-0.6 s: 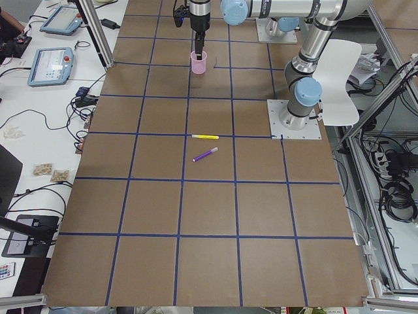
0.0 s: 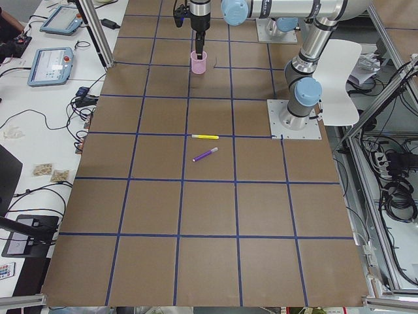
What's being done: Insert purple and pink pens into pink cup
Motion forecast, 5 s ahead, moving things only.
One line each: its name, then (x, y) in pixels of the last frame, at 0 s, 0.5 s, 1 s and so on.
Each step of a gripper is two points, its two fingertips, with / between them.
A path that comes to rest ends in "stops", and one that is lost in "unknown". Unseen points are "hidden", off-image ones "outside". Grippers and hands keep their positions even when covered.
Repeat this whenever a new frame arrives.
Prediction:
pink pen: hidden hidden hidden hidden hidden (200, 14) (201, 11) (198, 14) (194, 17) (197, 28) (199, 39)
left gripper: (199, 60)/(199, 55) (196, 76)/(196, 71) (193, 93)/(193, 88) (195, 116)/(195, 110) (198, 138)/(197, 132) (201, 159)/(199, 153) (202, 163)/(199, 157) (201, 162)/(198, 157) (200, 162)/(197, 158) (197, 158)/(195, 155) (193, 153)/(192, 151)
right gripper: outside outside outside outside outside (205, 16)/(206, 13) (206, 13)/(207, 11) (204, 16)/(205, 14) (202, 19)/(203, 17) (201, 28)/(204, 26) (201, 36)/(204, 35)

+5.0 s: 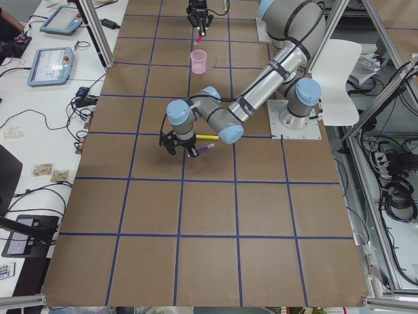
purple pen: (201, 150) (191, 129) (181, 108) (171, 86) (174, 62) (181, 50) (189, 48) (193, 51) (195, 55) (196, 58) (198, 61)
pink pen: (199, 39) hidden hidden hidden (199, 62) stops
left gripper: (194, 156)/(193, 153) (183, 132)/(183, 130) (172, 109)/(172, 106) (162, 86)/(162, 83) (166, 60)/(167, 58) (174, 48)/(174, 45) (182, 45)/(183, 43) (186, 48)/(186, 46) (187, 48)/(185, 43) (188, 48)/(184, 41) (188, 49)/(183, 40)

